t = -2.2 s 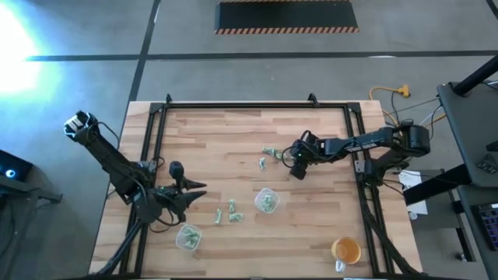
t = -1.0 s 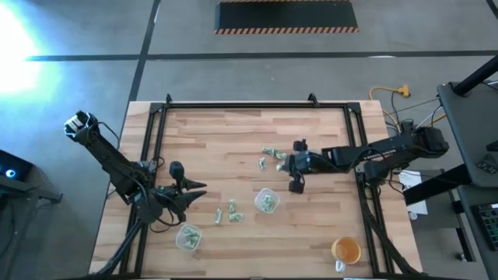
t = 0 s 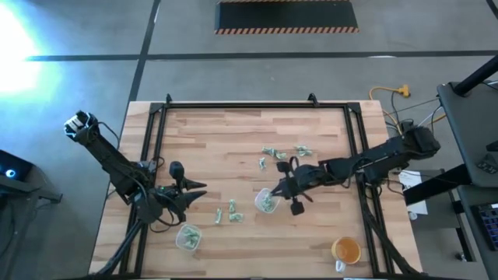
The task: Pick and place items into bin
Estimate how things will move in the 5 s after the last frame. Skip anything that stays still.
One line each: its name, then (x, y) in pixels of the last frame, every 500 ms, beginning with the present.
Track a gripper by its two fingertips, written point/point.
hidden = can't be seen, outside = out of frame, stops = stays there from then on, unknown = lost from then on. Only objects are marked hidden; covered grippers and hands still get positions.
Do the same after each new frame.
robot's left gripper: (206, 185)/(206, 190) (206, 185)/(206, 190) (206, 185)/(206, 190) (206, 185)/(206, 190) (209, 195)/(209, 200) (215, 208)/(214, 213) (219, 216)/(217, 221) (221, 217)/(219, 221) (221, 220)/(219, 225) (219, 217)/(218, 221) (217, 214)/(216, 218)
robot's right gripper: (270, 195)/(270, 195) (264, 201)/(264, 201) (265, 202)/(264, 201) (269, 204)/(266, 198) (284, 188)/(283, 183) (291, 182)/(291, 178) stops

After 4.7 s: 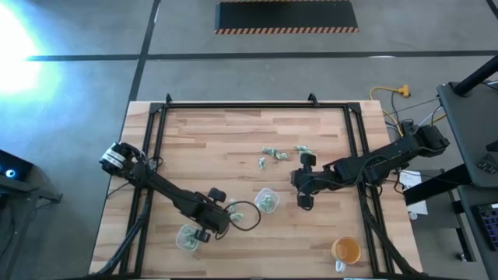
robot's left gripper: (219, 216)/(217, 221) (217, 214)/(216, 216) (219, 208)/(218, 212) (219, 203)/(218, 213) (218, 200)/(217, 210) (219, 201)/(217, 211) (218, 204)/(217, 209) (217, 205)/(216, 207) (214, 204)/(214, 204) (212, 202)/(212, 203) (200, 207)/(200, 207)

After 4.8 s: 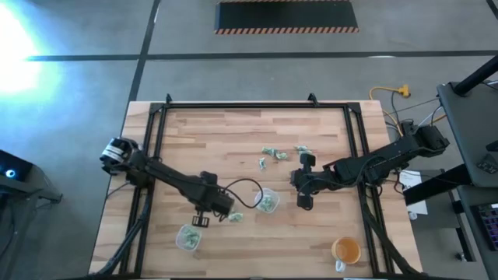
robot's left gripper: (207, 202)/(207, 202) (194, 217)/(194, 218) (193, 241)/(193, 241) (190, 237)/(190, 238) (190, 235)/(190, 235) (191, 232)/(190, 239) (193, 197)/(192, 204) (207, 166)/(209, 172) stops
robot's right gripper: (291, 182)/(291, 179) (291, 182)/(291, 179) (290, 182)/(291, 180) (290, 182)/(291, 180) (291, 182)/(291, 180) (291, 182)/(291, 180) (291, 174)/(292, 172) (286, 163)/(287, 159) (280, 163)/(282, 155) (278, 160)/(280, 152) (281, 157)/(282, 152)

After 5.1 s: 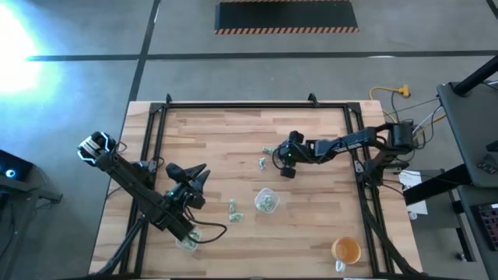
green wrapped candy: hidden hidden (279, 162) (273, 185) (269, 198) stops
robot's left gripper: (206, 165)/(209, 170) (206, 165)/(209, 170) (206, 165)/(209, 170) (206, 165)/(209, 170) (206, 165)/(209, 170) (206, 165)/(209, 170) (208, 169)/(210, 175) (230, 195)/(228, 201) (229, 202)/(224, 207) (231, 198)/(226, 204) (233, 200)/(229, 205)
robot's right gripper: (281, 156)/(282, 153) (283, 154)/(283, 154) (278, 164)/(278, 164) (273, 185)/(273, 185) (270, 199)/(270, 199) (268, 202)/(268, 200) (270, 198)/(268, 191) (277, 191)/(276, 186) stops

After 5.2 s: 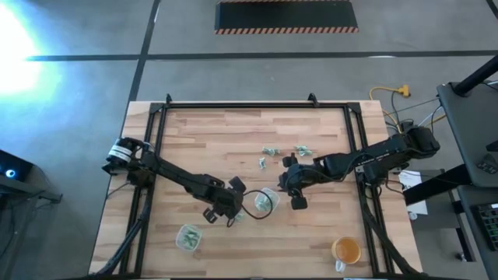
robot's left gripper: (235, 202)/(231, 207) (233, 204)/(230, 207) (231, 202)/(231, 202) (222, 198)/(222, 198) (203, 214)/(203, 214) (190, 229)/(190, 229) (189, 238)/(189, 238) (188, 232)/(187, 237) (194, 215)/(193, 221) (209, 175)/(210, 180) (210, 170)/(211, 175)
robot's right gripper: (280, 190)/(279, 187) (280, 190)/(279, 187) (280, 190)/(279, 187) (280, 190)/(280, 187) (281, 190)/(280, 187) (281, 190)/(280, 187) (281, 190)/(280, 187) (281, 190)/(281, 187) (281, 185)/(281, 182) (289, 162)/(289, 159) (295, 146)/(296, 144)

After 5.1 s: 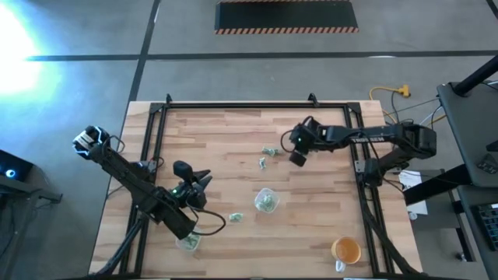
robot's right gripper: (296, 145)/(298, 143) (296, 148)/(300, 142) (297, 148)/(302, 142) (297, 151)/(300, 146) (299, 149)/(299, 148) (297, 147)/(297, 147) (291, 150)/(291, 150) (281, 159)/(281, 159) (274, 177)/(274, 177) (271, 196)/(271, 196) (267, 201)/(267, 201)

